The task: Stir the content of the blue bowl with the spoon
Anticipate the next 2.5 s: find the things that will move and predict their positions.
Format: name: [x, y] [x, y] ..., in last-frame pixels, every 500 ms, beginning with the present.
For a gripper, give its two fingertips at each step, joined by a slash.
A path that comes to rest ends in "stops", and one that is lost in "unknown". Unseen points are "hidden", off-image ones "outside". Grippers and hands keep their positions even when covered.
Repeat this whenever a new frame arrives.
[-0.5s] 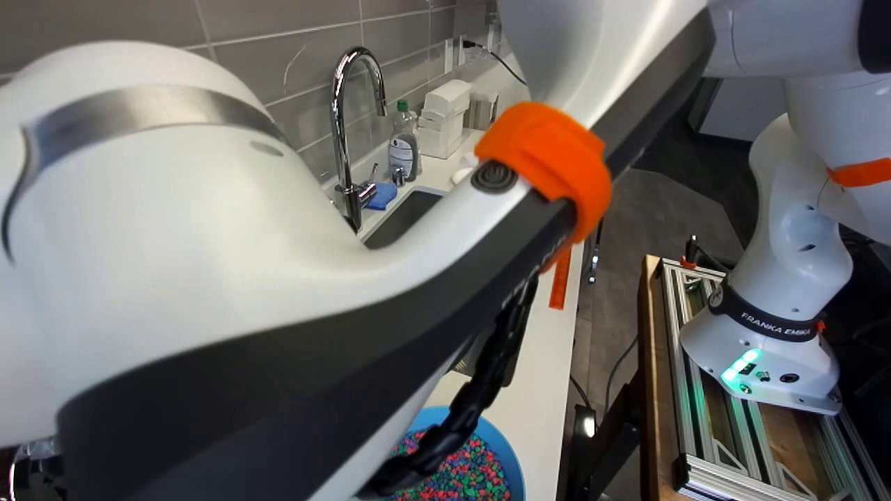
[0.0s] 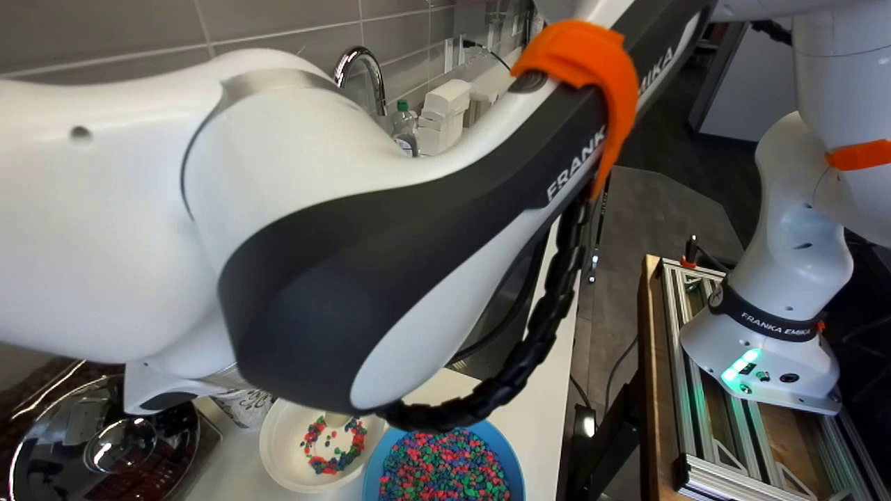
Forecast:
white plastic spoon: hidden [397, 411] [437, 409] [462, 414] [464, 425] [464, 430]
gripper: [356, 363]/[366, 367] [395, 394]/[404, 399] [445, 393]/[454, 398] [458, 405]/[469, 410] [461, 415]/[472, 419] [452, 422]/[476, 430]

